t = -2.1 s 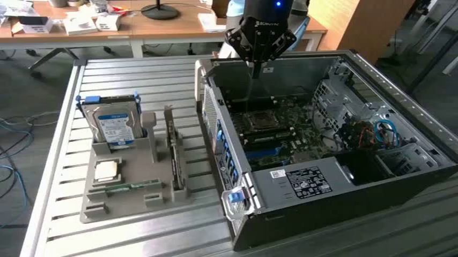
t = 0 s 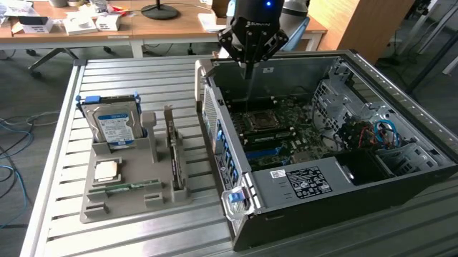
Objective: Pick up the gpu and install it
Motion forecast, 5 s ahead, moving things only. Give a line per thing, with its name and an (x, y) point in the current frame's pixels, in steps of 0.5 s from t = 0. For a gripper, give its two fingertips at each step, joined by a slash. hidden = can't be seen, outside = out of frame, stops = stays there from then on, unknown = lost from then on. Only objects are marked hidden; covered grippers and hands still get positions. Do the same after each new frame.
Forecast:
gripper: (246, 76)/(246, 76) (239, 77)/(239, 77) (233, 78)/(233, 78) (226, 79)/(226, 79) (220, 79)/(220, 80) (214, 81)/(213, 81) (207, 82)/(206, 82) (199, 83)/(198, 83) (191, 85)/(191, 85) (185, 87)/(184, 87) (178, 88)/(178, 88)

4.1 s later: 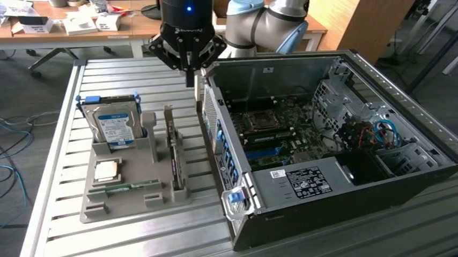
gripper: (190, 85)/(189, 85) (183, 87)/(183, 87) (177, 88)/(177, 89) (171, 90)/(171, 90) (169, 91)/(169, 91) (169, 91)/(169, 91) (169, 93)/(169, 93) (170, 98)/(170, 98) (171, 102)/(171, 102) (172, 106)/(171, 106) (172, 109)/(172, 109)

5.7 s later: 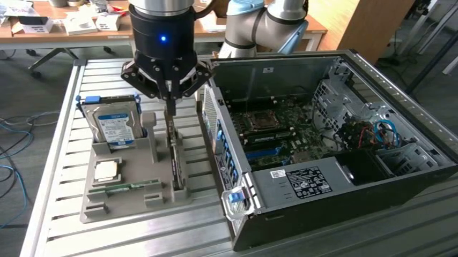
gripper: (173, 114)/(173, 114) (173, 116)/(173, 116) (173, 116)/(173, 116) (173, 116)/(173, 116) (175, 116)/(171, 116) (180, 115)/(166, 116) (182, 115)/(163, 116) (183, 117)/(164, 119) (183, 121)/(164, 122) (183, 124)/(165, 126) (183, 128)/(165, 129)

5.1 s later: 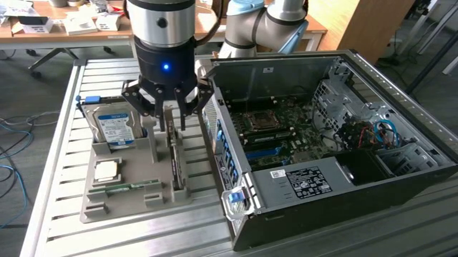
gripper: (183, 128)/(166, 130) (184, 132)/(166, 133) (184, 135)/(166, 136) (184, 138)/(167, 139) (184, 141)/(167, 142) (185, 144)/(168, 145) (185, 146)/(168, 148) (185, 149)/(169, 150) (185, 152)/(169, 153) stops

